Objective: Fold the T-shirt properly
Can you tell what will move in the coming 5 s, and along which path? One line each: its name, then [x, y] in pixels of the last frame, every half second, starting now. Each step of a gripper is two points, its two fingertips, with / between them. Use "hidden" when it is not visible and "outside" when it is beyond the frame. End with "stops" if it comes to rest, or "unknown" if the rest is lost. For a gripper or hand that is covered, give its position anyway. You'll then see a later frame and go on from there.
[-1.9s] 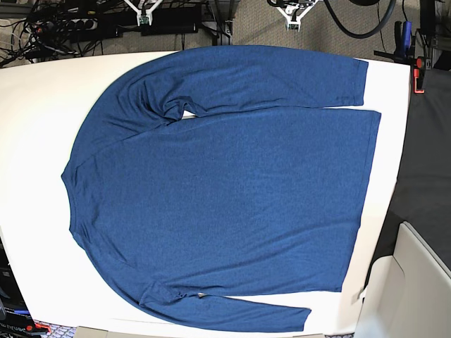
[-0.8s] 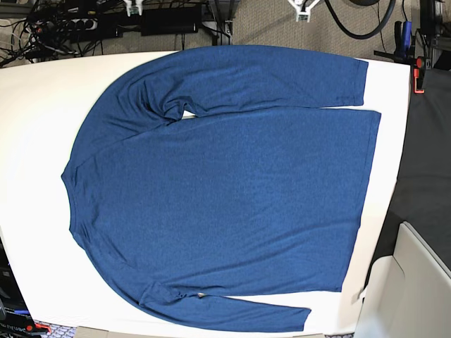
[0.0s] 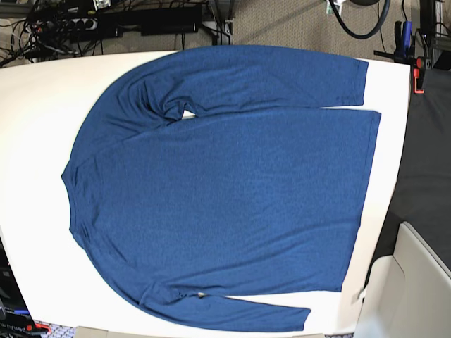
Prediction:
blue long-sleeved T-shirt: [223, 185] [223, 185] [223, 185] [223, 185] [223, 185] [223, 185] [223, 185] [223, 185] [222, 185] [222, 190] [222, 207]
robot's left gripper: outside [353, 32]/[353, 32] [360, 67]/[356, 67] [389, 87]/[371, 89] [375, 77]/[358, 81] [350, 81]/[338, 81] [344, 80]/[343, 80] [344, 80]/[343, 80] [344, 80]/[343, 80] [352, 108]/[350, 108] [358, 175]/[357, 175]
robot's right gripper: outside [92, 15]/[91, 15] [78, 46]/[77, 46] [82, 68]/[65, 72] [80, 82]/[63, 86] [79, 87]/[63, 89] [97, 95]/[82, 95] [112, 98]/[95, 93] [108, 106]/[108, 106] [95, 110]/[95, 110] [88, 148]/[88, 148]

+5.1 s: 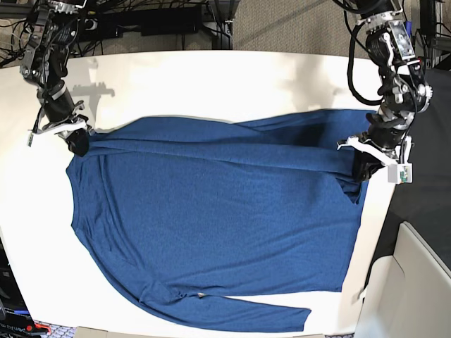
robot's left gripper: [358, 176]/[356, 176] [367, 151]/[365, 151] [384, 129]/[372, 133] [384, 117]/[371, 122] [371, 119]/[359, 125] [369, 129]/[361, 134] [363, 130]/[362, 130] [363, 130]/[362, 130] [363, 129]/[362, 130] [360, 127]/[360, 127] [360, 126]/[359, 127]
robot's right gripper: [88, 151]/[88, 151] [88, 154]/[88, 154] [92, 153]/[91, 153] [91, 153]/[91, 153] [99, 151]/[99, 151] [102, 146]/[100, 145] [121, 150]/[113, 144] [112, 142]/[107, 136] [94, 141]/[85, 135] [89, 144]/[80, 137] [101, 149]/[100, 148]

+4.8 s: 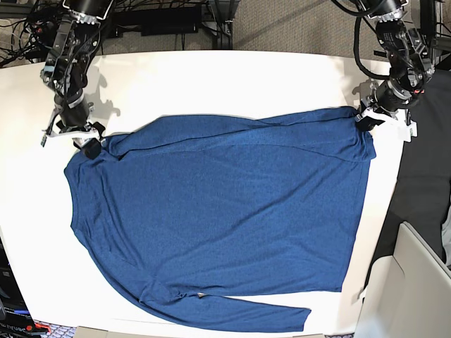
blue long-sleeved T-shirt: [223, 209] [223, 206] [221, 196] [220, 190] [218, 201] [216, 211] stops
robot's left gripper: [360, 126]/[359, 127] [363, 121]/[362, 122] [369, 95]/[368, 95] [381, 139]/[380, 139] [367, 172]/[366, 173] [367, 188]/[367, 189] [362, 175]/[360, 176] [373, 164]/[363, 170] [361, 162]/[352, 168] [351, 162]/[345, 168] [347, 161]/[346, 162]
robot's right gripper: [100, 153]/[91, 146] [96, 135]/[96, 135] [79, 109]/[79, 108] [75, 142]/[74, 141] [79, 165]/[79, 165] [75, 173]/[75, 173] [69, 163]/[67, 159] [71, 158]/[63, 149] [56, 155]/[49, 146] [47, 151]/[39, 142] [65, 154]/[57, 146]

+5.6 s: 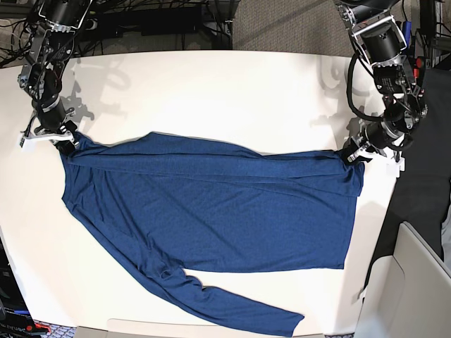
blue long-sleeved T-shirt: [215, 211] [214, 202] [210, 184] [206, 164] stops
robot's left gripper: [345, 159]/[345, 159] [353, 146]/[353, 147] [356, 115]/[355, 115] [366, 100]/[365, 101] [365, 99]/[364, 99] [393, 100]/[385, 103] [389, 171]/[382, 174] [358, 210]/[350, 213] [355, 218]/[348, 221] [339, 213]/[331, 216] [337, 207]/[336, 207]
robot's right gripper: [75, 151]/[74, 150] [67, 135]/[66, 134] [71, 115]/[70, 114] [57, 94]/[55, 94] [59, 95]/[55, 91] [43, 98]/[36, 90] [38, 144]/[27, 138] [57, 181]/[45, 177] [65, 196]/[54, 192] [61, 200]/[50, 196] [59, 209]/[49, 204]

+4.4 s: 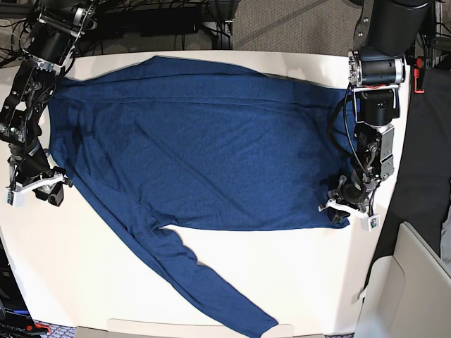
blue long-sleeved T-shirt: [205, 161] [205, 161] [205, 160] [205, 160] [205, 160] [206, 155] [207, 150] [203, 142] [201, 138] stops
robot's left gripper: [339, 214]/[331, 217] [337, 209]/[336, 210] [338, 203]/[338, 203] [345, 203]/[344, 203] [344, 202]/[343, 202] [345, 202]/[344, 203] [349, 201]/[348, 201] [358, 178]/[357, 178] [358, 167]/[356, 167] [359, 162]/[350, 163] [359, 162]/[350, 163]
robot's right gripper: [64, 199]/[53, 195] [56, 206]/[45, 201] [94, 229]/[81, 227] [106, 217]/[94, 216] [110, 214]/[109, 214] [110, 210]/[109, 210] [106, 176]/[105, 176] [67, 149]/[66, 149] [94, 168]/[86, 169] [117, 192]/[97, 193] [141, 194]/[122, 194]

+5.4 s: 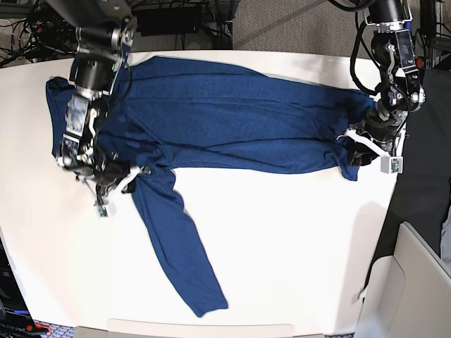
blue long-sleeved T-shirt: [201, 137] [199, 130] [197, 126] stops
robot's left gripper: [359, 162]/[350, 163] [360, 162]/[351, 163] [354, 161]/[346, 162] [356, 160]/[347, 161] [356, 160]/[347, 160] [340, 185]/[329, 185] [333, 182]/[322, 182] [324, 181]/[320, 181] [347, 184]/[346, 184] [351, 191]/[342, 192] [344, 184]/[330, 185]
robot's right gripper: [135, 182]/[134, 182] [107, 137]/[106, 138] [96, 116]/[95, 116] [63, 113]/[62, 113] [67, 110]/[66, 110] [90, 113]/[75, 117] [90, 113]/[75, 118] [90, 116]/[74, 120] stops

